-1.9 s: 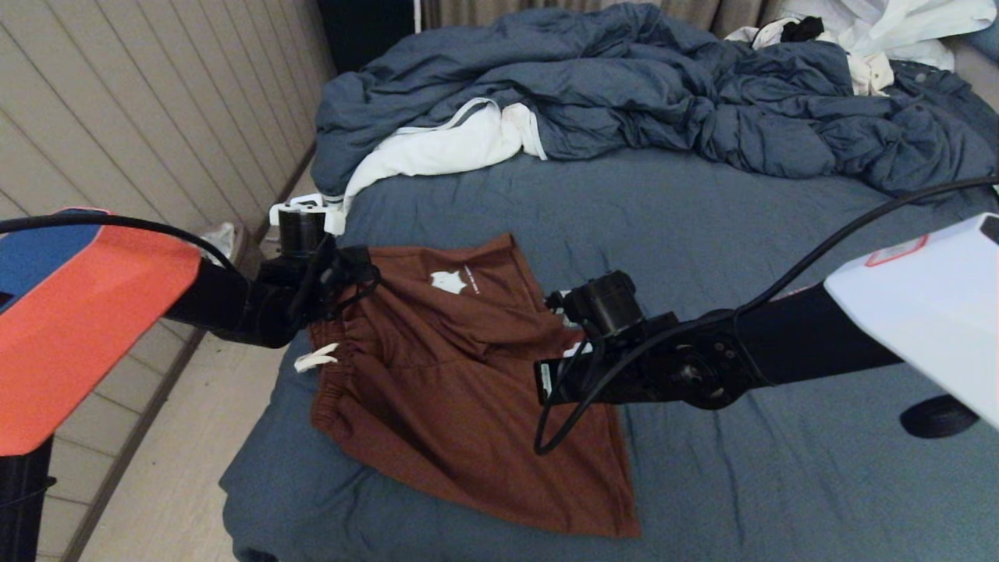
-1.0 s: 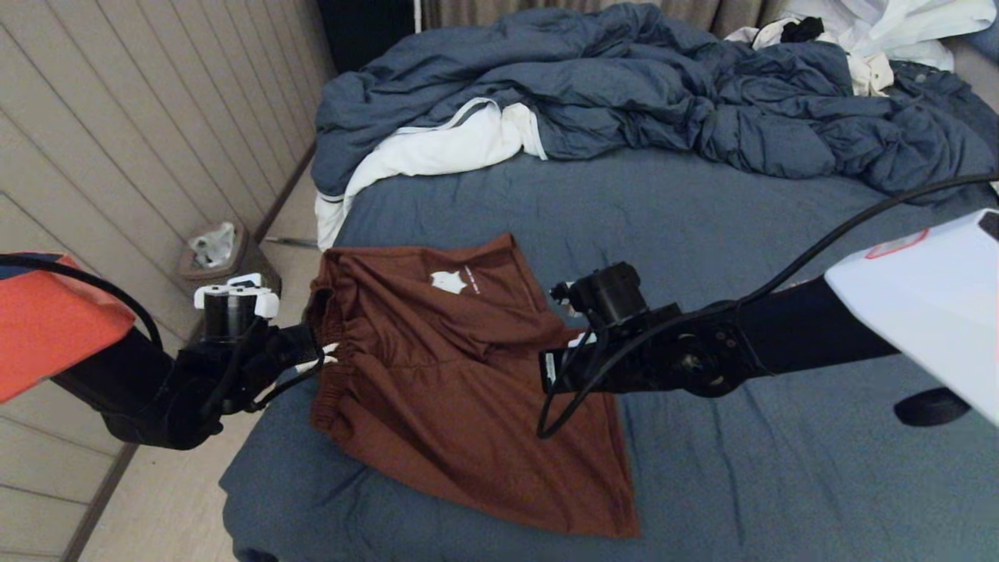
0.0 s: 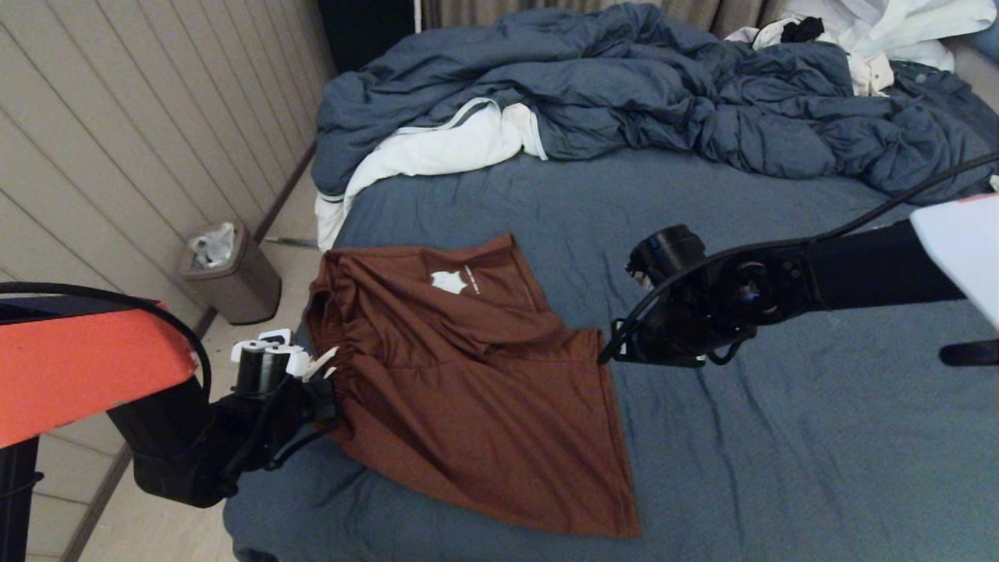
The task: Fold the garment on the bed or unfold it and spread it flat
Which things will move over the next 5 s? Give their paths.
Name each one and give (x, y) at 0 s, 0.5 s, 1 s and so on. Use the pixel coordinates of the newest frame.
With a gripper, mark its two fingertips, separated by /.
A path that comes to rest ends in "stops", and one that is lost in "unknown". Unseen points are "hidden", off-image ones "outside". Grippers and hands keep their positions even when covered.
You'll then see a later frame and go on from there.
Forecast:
brown shorts: (471, 384) (471, 384) (471, 384) (471, 384) (471, 384) (469, 386) (458, 408) (453, 416) stops
robot's left gripper: (318, 390)/(319, 390) (298, 375)/(318, 370) (281, 387)/(332, 372) (312, 425)/(374, 406) (324, 426)/(371, 412) (342, 427)/(347, 425) (310, 492)/(316, 490) (303, 521)/(309, 519) (298, 501)/(334, 492) (273, 409)/(335, 394) (264, 306)/(290, 296)
robot's right gripper: (631, 362)/(633, 362) (693, 361)/(695, 361) (692, 346)/(694, 346) (686, 347)/(688, 347) (683, 345)/(686, 345) (680, 343)/(682, 343) (679, 345)/(682, 345) (676, 351)/(678, 350) (665, 341)/(667, 341) (646, 302)/(648, 302) (593, 281)/(595, 281)

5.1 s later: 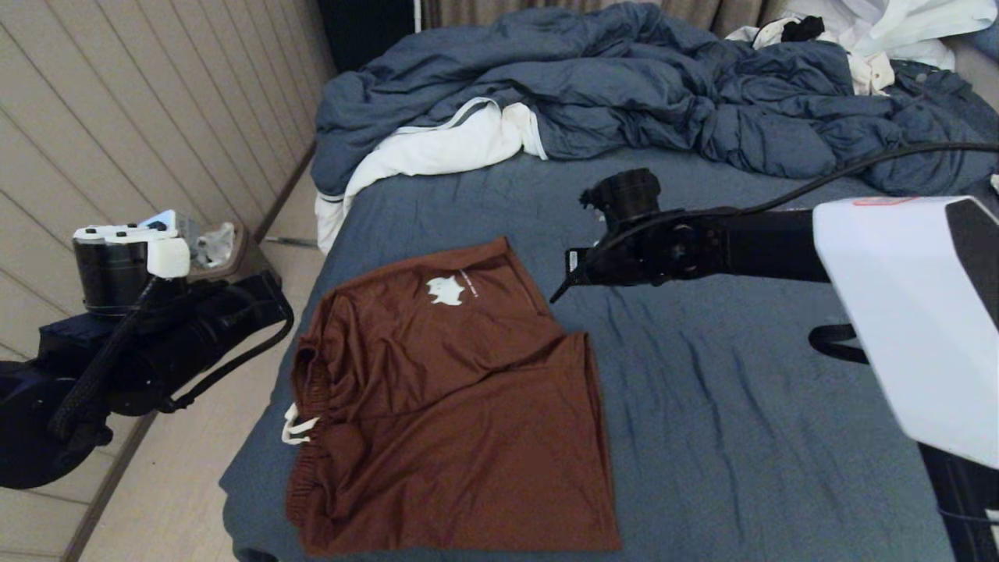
robot's left gripper: (274, 291)/(276, 290) (277, 297)/(278, 296) (282, 299)/(284, 298) (289, 296)/(290, 296) (293, 300)/(294, 299) (293, 302)/(295, 301) (294, 303)/(295, 302) (295, 303)/(296, 302) (295, 303)/(296, 302) (284, 291)/(285, 290) (208, 257)/(210, 257)
robot's right gripper: (582, 274)/(584, 274) (544, 277)/(546, 277) (531, 296)/(545, 294) (509, 310)/(549, 304) (520, 320)/(554, 313) (544, 314)/(545, 313) (566, 305)/(567, 305) (576, 300)/(578, 300) (565, 298)/(591, 295) (564, 268)/(606, 266) (638, 243)/(640, 243)

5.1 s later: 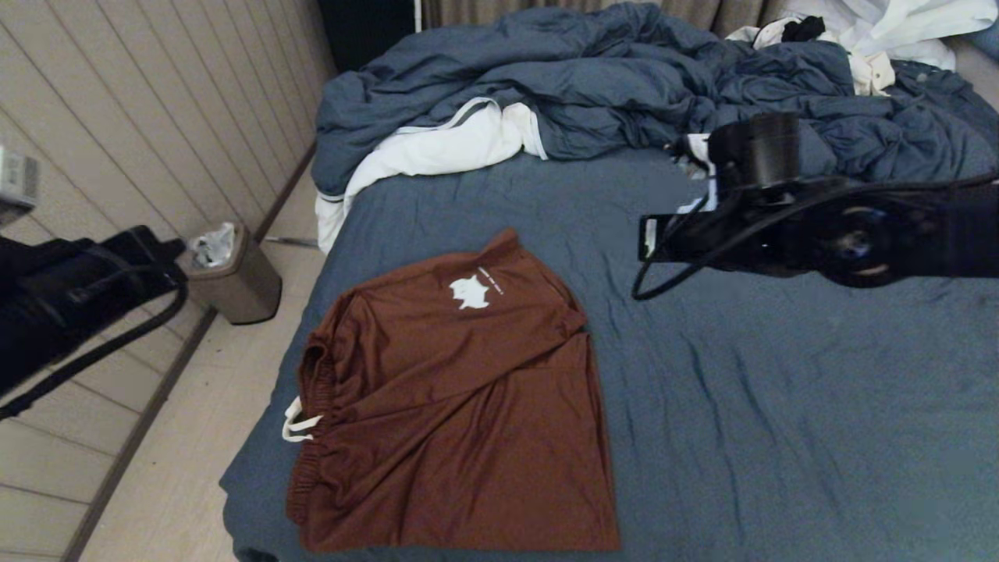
robot's left gripper: (182, 251)/(183, 250) outside outside outside outside outside outside outside stops
robot's right gripper: (652, 241)/(654, 241) (893, 300)/(897, 300) outside outside outside outside outside stops

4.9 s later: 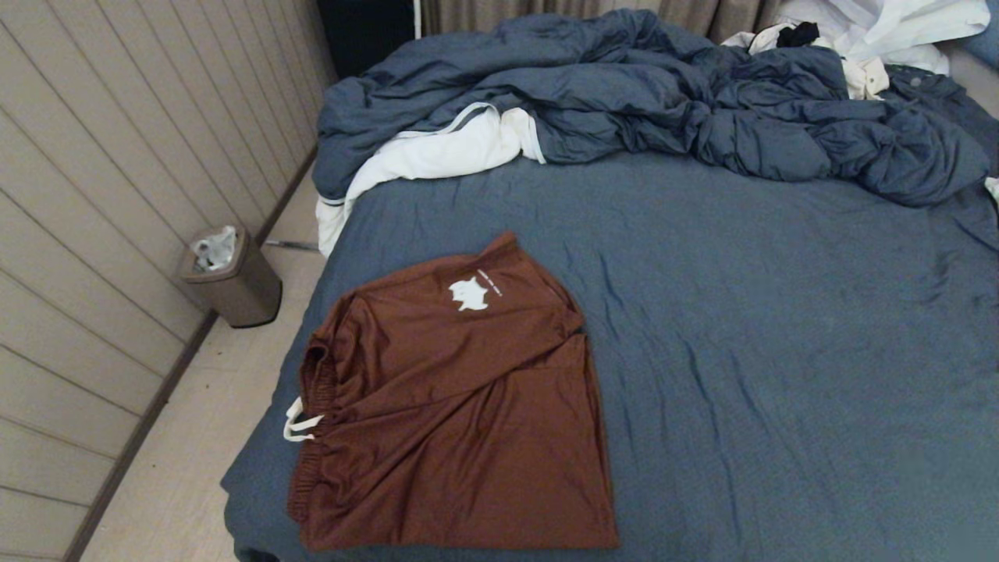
robot's left gripper: outside outside outside outside outside outside outside outside outside (105, 397)/(107, 397) (231, 495)/(232, 495)
robot's right gripper: outside outside outside outside outside outside outside outside outside (825, 365)/(827, 365) (706, 499)/(708, 499)

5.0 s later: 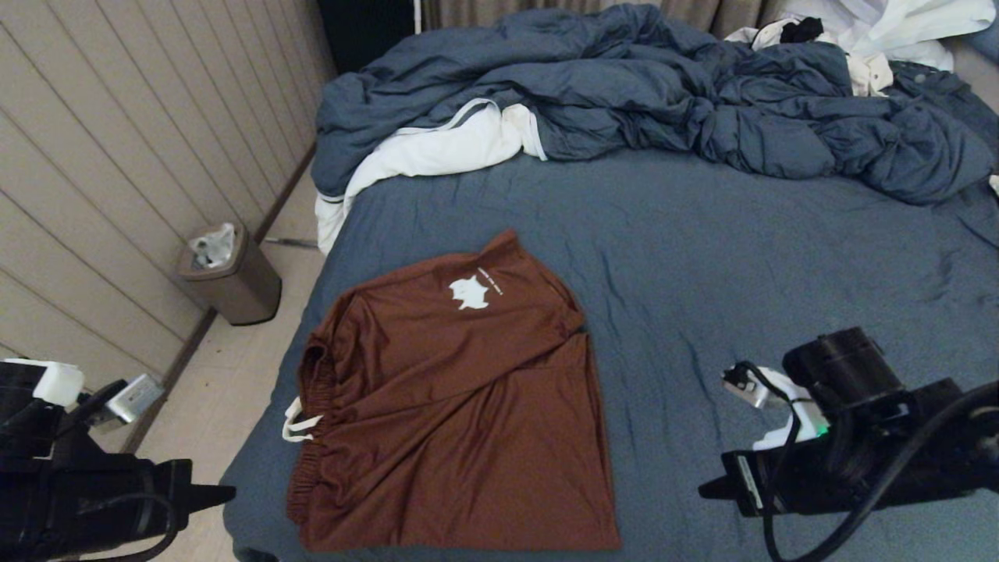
robot's left gripper: (231, 495)/(232, 495) (243, 519)/(248, 518) (232, 509)/(277, 500) (224, 514)/(285, 501) (221, 512)/(289, 499) (221, 506)/(290, 492) (217, 515)/(288, 500) (235, 521)/(302, 506) (272, 502)/(333, 493) (289, 496)/(349, 486) (314, 503)/(341, 498)
robot's right gripper: (706, 499)/(708, 499) (653, 534)/(669, 529) (607, 532)/(649, 515) (585, 543)/(637, 521) (573, 539)/(630, 516) (582, 529)/(613, 517) (600, 525)/(603, 524) (606, 511)/(609, 510) (606, 502)/(609, 501) stops

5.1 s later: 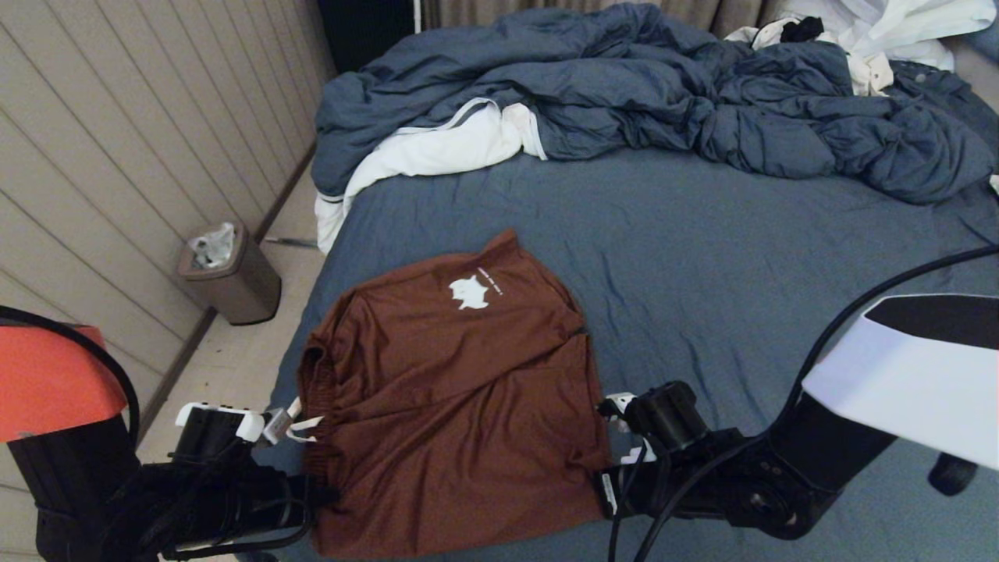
brown shorts: (457, 409) (456, 413) (457, 432) (460, 444) (453, 414) (438, 381) (429, 351) (426, 333) stops
robot's left gripper: (319, 504)/(338, 501) (325, 518)/(326, 517) (313, 560)/(314, 560) (314, 560)/(316, 560) (311, 471)/(313, 470) (291, 397)/(293, 397) (275, 321)/(276, 321) (280, 285)/(282, 285) (298, 286)/(299, 285) (306, 288)/(307, 288) (301, 291)/(311, 288)
robot's right gripper: (603, 495)/(606, 494) (609, 496)/(612, 495) (635, 527)/(638, 525) (657, 554)/(661, 553) (627, 481)/(630, 480) (600, 379)/(603, 379) (582, 321)/(585, 321) (563, 284)/(565, 284) (544, 275)/(546, 275) (539, 288)/(541, 288) (535, 288)/(547, 286)

